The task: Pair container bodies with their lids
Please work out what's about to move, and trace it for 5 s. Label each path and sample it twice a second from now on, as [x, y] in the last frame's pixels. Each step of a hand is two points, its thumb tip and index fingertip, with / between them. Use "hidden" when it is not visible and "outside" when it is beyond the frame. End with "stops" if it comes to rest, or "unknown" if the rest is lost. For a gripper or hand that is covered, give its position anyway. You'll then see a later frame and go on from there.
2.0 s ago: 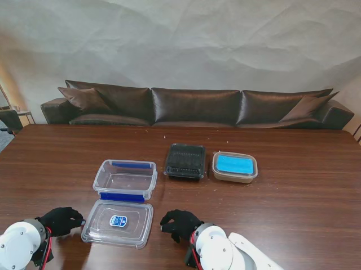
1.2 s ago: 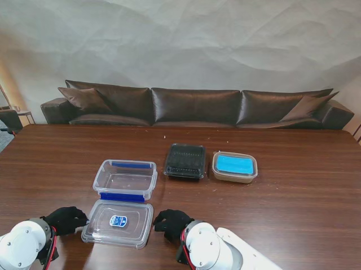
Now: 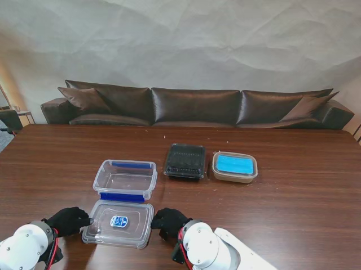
clear plastic lid with blue label: [118, 223] [118, 227] [118, 224] [119, 224] [120, 224] [121, 223] [122, 218] [123, 213] [125, 206] [126, 197] [127, 187]
left hand: [92, 221]/[90, 219] [91, 223]/[89, 221] [92, 220]/[89, 219] [94, 220]/[90, 220] [95, 219]/[91, 220] [96, 219]/[92, 220] [97, 213]/[93, 213] [98, 207]/[93, 206] [100, 199]/[95, 198] [102, 188]/[98, 189] [103, 179]/[98, 180]
right hand: [151, 226]/[152, 222] [151, 228]/[152, 224] [152, 228]/[153, 225] [152, 227]/[154, 224] [151, 226]/[154, 223] [151, 226]/[154, 223] [151, 222]/[155, 219] [151, 218]/[155, 216] [152, 211]/[156, 209] [152, 201]/[157, 200] [150, 189]/[156, 188]

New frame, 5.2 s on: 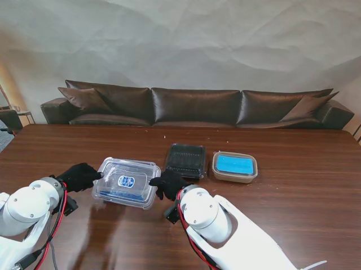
clear plastic lid with blue label: [127, 183] [126, 175] [126, 171] [126, 170] [127, 171] [126, 172] stops
left hand: [103, 175]/[98, 176] [103, 168]/[99, 170] [105, 163]/[99, 165] [105, 164]/[99, 165] [106, 163]/[100, 165] [106, 163]/[100, 165] [106, 164]/[99, 166] [106, 166]/[99, 168] [106, 167]/[98, 169] stops
right hand: [149, 183]/[155, 183] [148, 172]/[154, 174] [148, 166]/[155, 168] [148, 165]/[155, 168] [148, 167]/[155, 170] [148, 170]/[155, 171] [149, 171]/[155, 173] [149, 173]/[155, 174] stops

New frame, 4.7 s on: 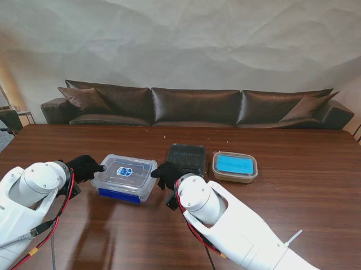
left hand: [106, 168]/[98, 170] [106, 170]/[98, 171] [105, 171]/[98, 173] [105, 171]/[98, 172] [105, 171]/[98, 172] [103, 171]/[97, 172] [100, 170]/[94, 171] [98, 168]/[92, 169] [99, 168]/[92, 169] [100, 169]/[94, 171] [102, 171]/[95, 173]

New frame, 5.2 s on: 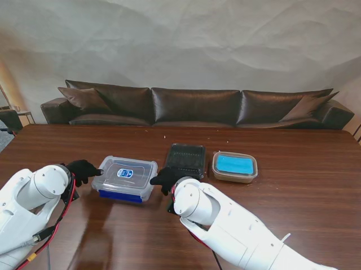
clear plastic lid with blue label: [125, 175] [122, 179] [121, 182] stops
clear container body with blue latches: [125, 181] [122, 184] [121, 187] stops
left hand: [103, 172]/[95, 173] [101, 177]/[93, 178] [101, 177]/[93, 178] [104, 175]/[95, 175] [107, 172]/[99, 172] [108, 170]/[102, 170] [107, 170]/[102, 170] [106, 170]/[101, 170] [98, 162]/[92, 164] [89, 179]/[78, 187] [95, 182]/[86, 190]
right hand: [150, 182]/[156, 180] [146, 187]/[153, 184] [143, 194]/[150, 189] [141, 200]/[149, 194] [139, 206]/[147, 200] [139, 212]/[146, 205] [146, 202]/[151, 196] [152, 190]/[157, 185] [156, 184]/[161, 181] [156, 177]/[159, 173] [152, 176]/[155, 172]

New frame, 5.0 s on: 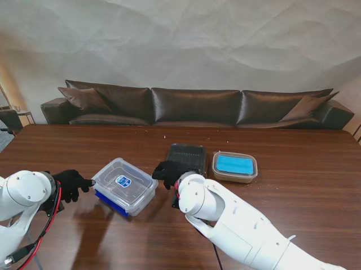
left hand: [95, 182]/[86, 190] [100, 180]/[91, 188] [101, 178]/[93, 186] [102, 177]/[94, 184] [104, 177]/[96, 184] [106, 176]/[99, 182] [108, 174]/[101, 178] [109, 172]/[104, 175] [102, 165]/[96, 167] [107, 165]/[102, 167] [111, 166]/[105, 170]
right hand: [152, 176]/[155, 172] [150, 180]/[154, 175] [149, 186]/[152, 181] [147, 193]/[150, 187] [146, 195]/[149, 190] [145, 198]/[147, 192] [144, 194]/[145, 188] [142, 189]/[144, 183] [140, 183]/[141, 175] [138, 186]/[137, 173] [135, 189]/[132, 174]

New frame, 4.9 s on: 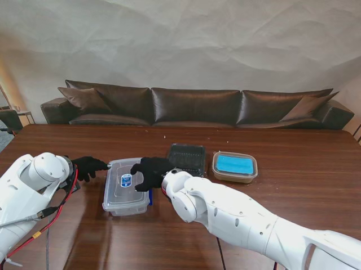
left hand: [111, 166]/[105, 169] [113, 168]/[106, 171] [115, 168]/[105, 174] [116, 168]/[105, 176] [115, 169]/[104, 177] [113, 170]/[104, 178] [111, 171]/[102, 180] [109, 172]/[101, 181] [107, 166]/[100, 184] [109, 171]/[100, 189] [113, 175]/[102, 191]
right hand: [135, 188]/[132, 173] [135, 191]/[131, 176] [134, 193]/[130, 177] [133, 194]/[129, 177] [131, 195]/[127, 178] [130, 195]/[126, 179] [130, 196]/[126, 179] stops

